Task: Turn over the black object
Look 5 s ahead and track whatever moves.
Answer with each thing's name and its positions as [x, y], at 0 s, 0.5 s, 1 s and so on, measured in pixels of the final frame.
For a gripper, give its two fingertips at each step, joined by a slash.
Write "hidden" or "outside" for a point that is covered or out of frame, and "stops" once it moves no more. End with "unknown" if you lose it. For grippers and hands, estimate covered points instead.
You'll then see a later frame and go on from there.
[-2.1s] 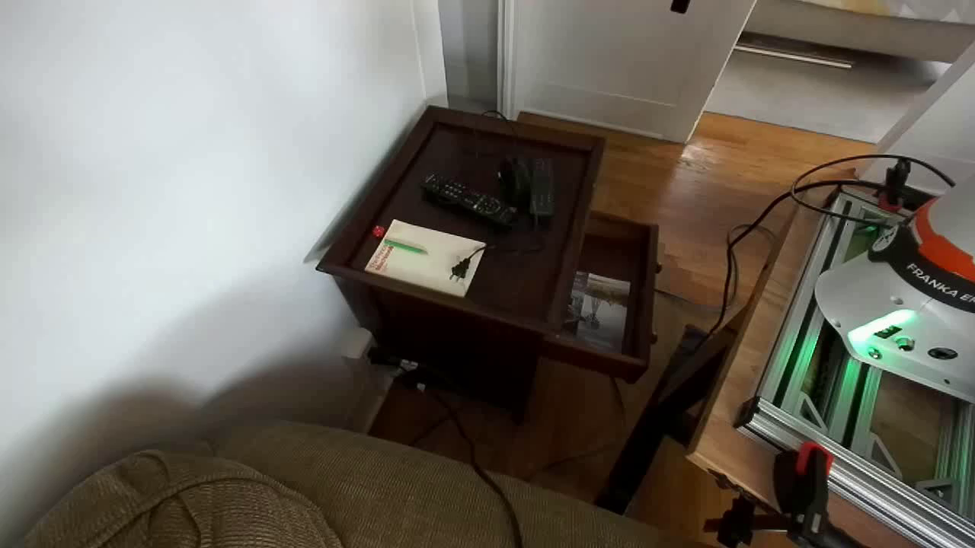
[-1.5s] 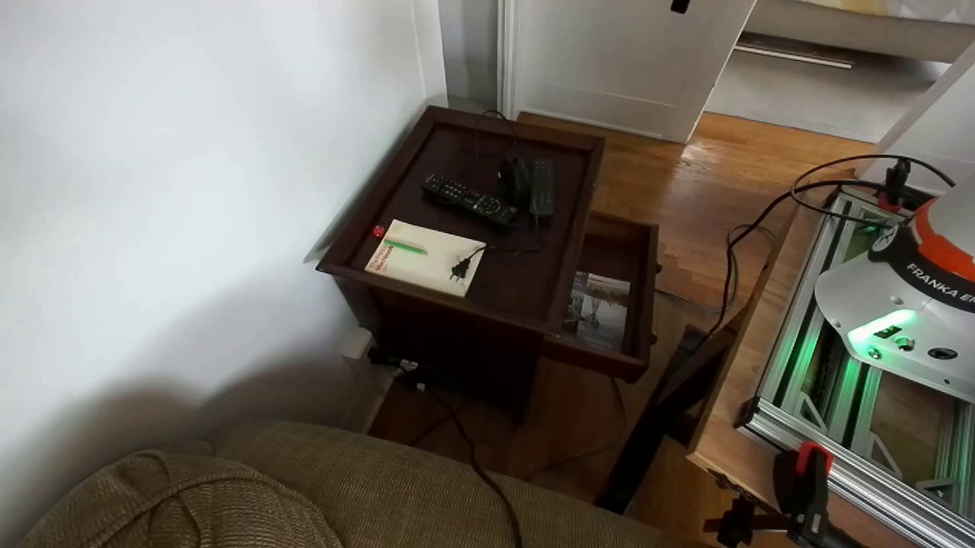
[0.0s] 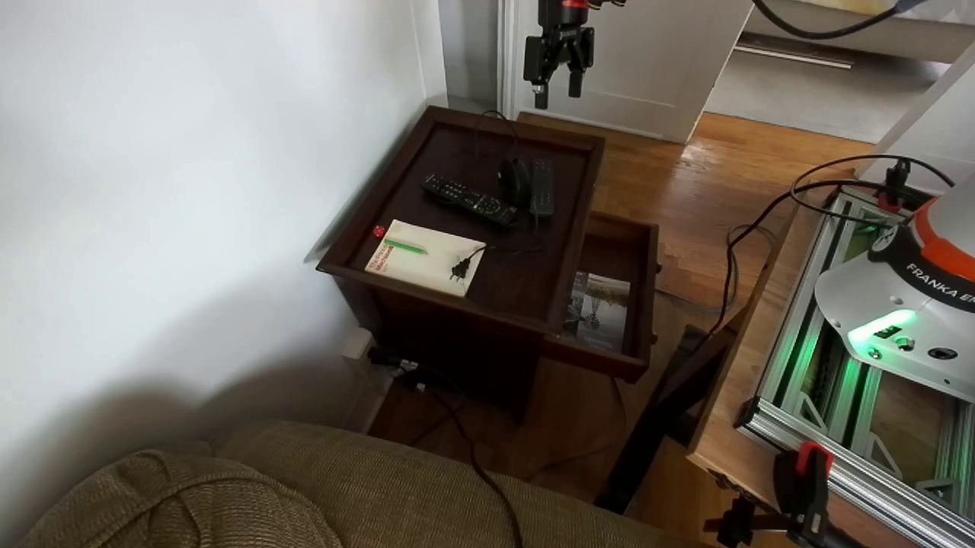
black power adapter with cord: [515, 181] [515, 181] [515, 181] [515, 181] [515, 181] [515, 180] [512, 166] [542, 135] [535, 143] [529, 151] [525, 158]
gripper: [574, 96]/[544, 108] [571, 106]/[540, 117] [579, 151]/[545, 164] [558, 159]/[520, 169] [535, 156]/[496, 163] [519, 165]/[499, 168] [519, 149]/[501, 151] [552, 118]/[534, 126] [542, 125]/[524, 134] [540, 133]/[522, 143] [535, 140]/[518, 148]

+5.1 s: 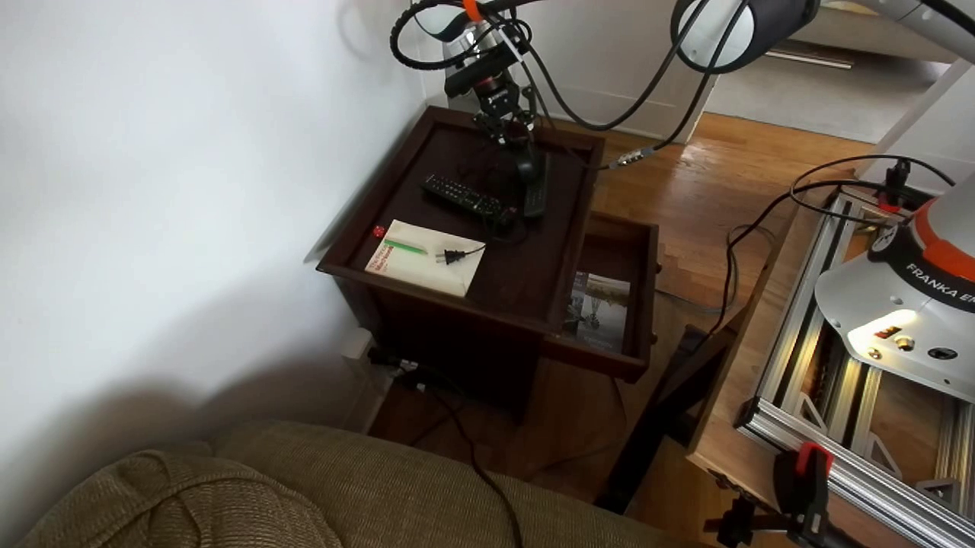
gripper: [534, 140]/[517, 149] [533, 143]/[516, 151] [529, 144]/[499, 157] [505, 142]/[468, 153] [466, 125]/[425, 134] [452, 88]/[415, 103] [457, 55]/[429, 80] [444, 35]/[424, 67] [425, 52]/[391, 78] [455, 81]/[413, 99] [535, 109]/[493, 129]

